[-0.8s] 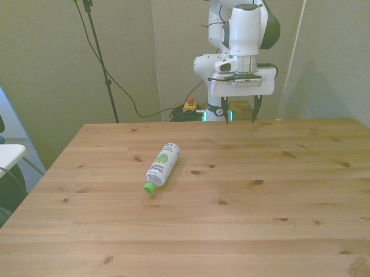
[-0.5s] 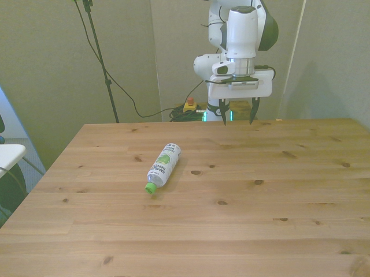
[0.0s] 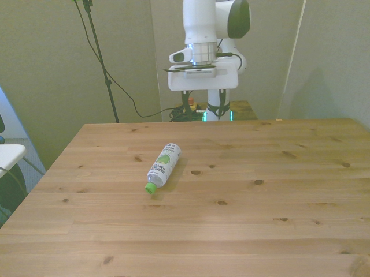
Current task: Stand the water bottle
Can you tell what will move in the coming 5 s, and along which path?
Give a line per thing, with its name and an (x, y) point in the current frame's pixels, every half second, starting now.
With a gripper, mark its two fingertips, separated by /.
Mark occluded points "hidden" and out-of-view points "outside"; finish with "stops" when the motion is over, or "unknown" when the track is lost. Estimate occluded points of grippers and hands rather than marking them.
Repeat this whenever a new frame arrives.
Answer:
plastic water bottle with green cap: (164, 167) (167, 167) (167, 167) (166, 167) (170, 168) (173, 168) (177, 169) (197, 159) (211, 152) (201, 161) (191, 171)
robot gripper: (189, 120)/(219, 119) (148, 150)/(177, 152) (136, 176)/(163, 181) (140, 188)/(166, 194) (146, 190)/(167, 196) (152, 192)/(168, 197) (159, 193)/(170, 197) (177, 172)/(190, 176) (190, 154)/(204, 158) (179, 153)/(193, 159) (168, 152)/(181, 160)

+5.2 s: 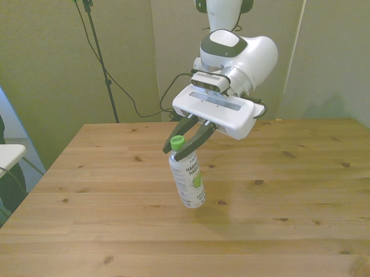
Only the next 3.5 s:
plastic water bottle with green cap: (187, 174) (182, 186) (177, 198) (172, 210) (169, 216) stops
robot gripper: (164, 152)/(176, 160) (160, 163)/(172, 173) (155, 174)/(167, 186) (151, 186)/(162, 199) (149, 193)/(160, 207) (148, 193)/(160, 207) (143, 186)/(164, 210) (172, 149)/(201, 167)

